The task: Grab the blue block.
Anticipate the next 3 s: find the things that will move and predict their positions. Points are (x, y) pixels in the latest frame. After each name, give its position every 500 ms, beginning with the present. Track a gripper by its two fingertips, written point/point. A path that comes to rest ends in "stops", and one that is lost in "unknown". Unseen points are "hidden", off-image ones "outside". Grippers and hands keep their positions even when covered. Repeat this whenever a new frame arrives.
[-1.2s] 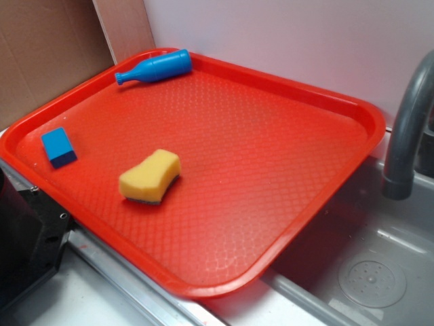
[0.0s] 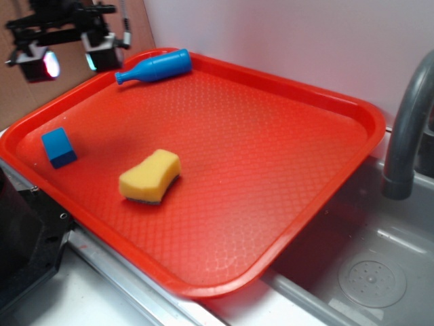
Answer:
blue block: (59, 147) (59, 147) (59, 147) (64, 148) (67, 153) (62, 146) (58, 99)
robot's right gripper: (50, 77)/(103, 69) outside/(49, 74) (11, 127)/(61, 112) (40, 148)/(88, 135) (57, 157)/(95, 147) (53, 157)/(93, 148) (59, 65)/(98, 69)

